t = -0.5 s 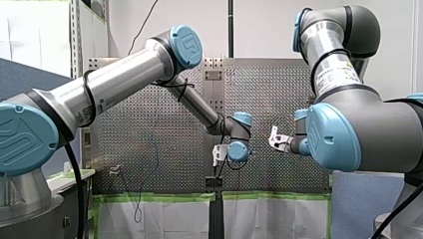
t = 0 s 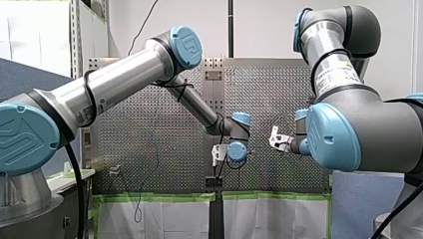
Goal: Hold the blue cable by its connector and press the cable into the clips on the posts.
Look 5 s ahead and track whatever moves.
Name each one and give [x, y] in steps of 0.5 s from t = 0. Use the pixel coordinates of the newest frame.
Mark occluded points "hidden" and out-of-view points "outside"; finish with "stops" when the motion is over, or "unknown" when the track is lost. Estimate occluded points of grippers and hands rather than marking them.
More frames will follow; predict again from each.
robot's left gripper: [243, 153] [242, 153] [244, 154] [242, 140] [238, 125] [232, 111] [224, 98] [212, 96] [207, 111] [197, 138] [190, 146]
robot's right gripper: [277, 145] [277, 145] [279, 146] [281, 146] [281, 146] [282, 146] [282, 146] [284, 147] [289, 141] [289, 121] [289, 115]

